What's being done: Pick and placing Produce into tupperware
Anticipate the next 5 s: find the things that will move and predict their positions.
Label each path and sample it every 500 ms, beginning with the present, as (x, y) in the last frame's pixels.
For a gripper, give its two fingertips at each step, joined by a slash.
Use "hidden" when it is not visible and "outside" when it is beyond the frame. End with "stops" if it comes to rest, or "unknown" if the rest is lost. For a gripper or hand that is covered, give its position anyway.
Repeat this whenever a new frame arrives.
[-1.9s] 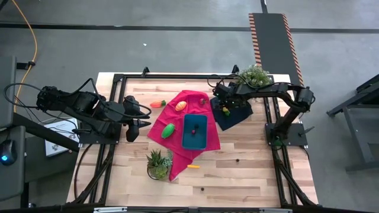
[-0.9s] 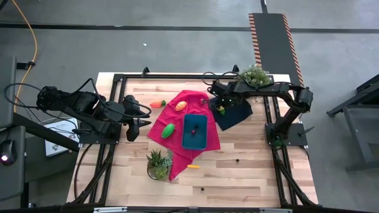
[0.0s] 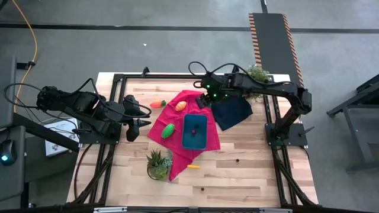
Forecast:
yellow toy vegetable with green leaves: hidden (198, 108) (194, 120) (194, 127) (194, 133) (194, 139) stops
robot's left gripper: (150, 117)/(151, 122) (150, 117)/(151, 123) (143, 113)/(144, 118) (134, 108)/(135, 113) (135, 112)/(137, 117) (137, 116)/(139, 120) (144, 111)/(145, 116) (154, 101)/(156, 104) (157, 104)/(160, 107) (160, 112)/(164, 115) (161, 119)/(170, 126)
robot's right gripper: (200, 101)/(206, 98) (195, 113)/(200, 109) (191, 125)/(195, 120) (190, 132)/(195, 127) (190, 133)/(195, 128) (190, 134)/(196, 129) (194, 126)/(202, 121) (204, 134)/(212, 128) (218, 139)/(225, 132) (232, 136)/(238, 129) (236, 136)/(243, 131)

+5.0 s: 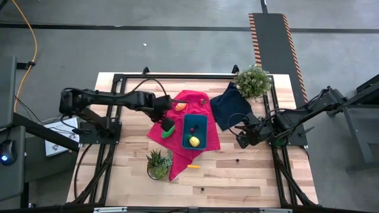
green toy vegetable: (168, 131) (168, 131) (168, 131) (168, 131) (167, 131) (167, 131) (166, 134) (166, 135) (169, 128) (184, 122) (193, 123)
robot's left gripper: (161, 119)/(170, 126) (164, 125)/(173, 133) (164, 125)/(173, 133) (164, 125)/(173, 133) (166, 126)/(173, 133) (167, 128)/(172, 132) (167, 130)/(171, 134) (164, 131)/(169, 136) (170, 124)/(174, 129) (183, 116)/(187, 122) (194, 119)/(197, 125)

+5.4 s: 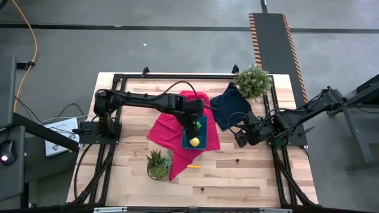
robot's left gripper: (193, 124)/(196, 131) (194, 126)/(197, 133) (194, 126)/(197, 133) (194, 124)/(197, 132) (186, 115)/(187, 123) (163, 104)/(165, 111) (150, 110)/(153, 116) (148, 118)/(151, 123) (148, 117)/(152, 122) (148, 118)/(151, 123) (146, 121)/(149, 127)
robot's right gripper: (234, 135)/(241, 129) (234, 135)/(240, 129) (234, 135)/(240, 129) (234, 135)/(240, 130) (231, 147)/(236, 140) (234, 158)/(239, 151) (234, 158)/(239, 153) (241, 165)/(248, 161) (239, 173)/(247, 168) (235, 173)/(243, 169) (233, 176)/(242, 172)

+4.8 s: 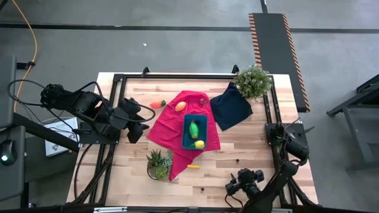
robot's left gripper: (146, 121)/(149, 127) (146, 121)/(149, 127) (150, 119)/(153, 124) (151, 120)/(154, 124) (151, 121)/(154, 126) (152, 121)/(155, 126) (153, 122)/(157, 127) (154, 124)/(157, 129) (153, 126)/(156, 131) stops
robot's right gripper: (232, 173)/(241, 170) (234, 183)/(243, 179) (250, 180)/(259, 174) (251, 177)/(259, 170) (257, 185)/(260, 174) (267, 173)/(267, 160) (267, 173)/(264, 163) (252, 164)/(251, 156) (243, 157)/(244, 151) (239, 159)/(241, 153) (238, 168)/(241, 163)

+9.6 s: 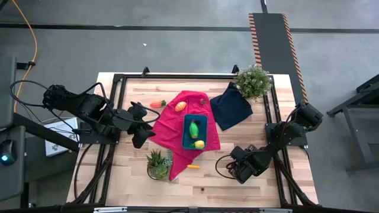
robot's right gripper: (234, 164)/(240, 158) (234, 164)/(239, 158) (235, 164)/(238, 160) (235, 163)/(237, 161) (235, 163)/(236, 162) (231, 169)/(232, 168) (216, 165)/(217, 164) (200, 142)/(201, 141) (195, 130)/(196, 129) (193, 132)/(194, 131) (195, 129)/(196, 128)

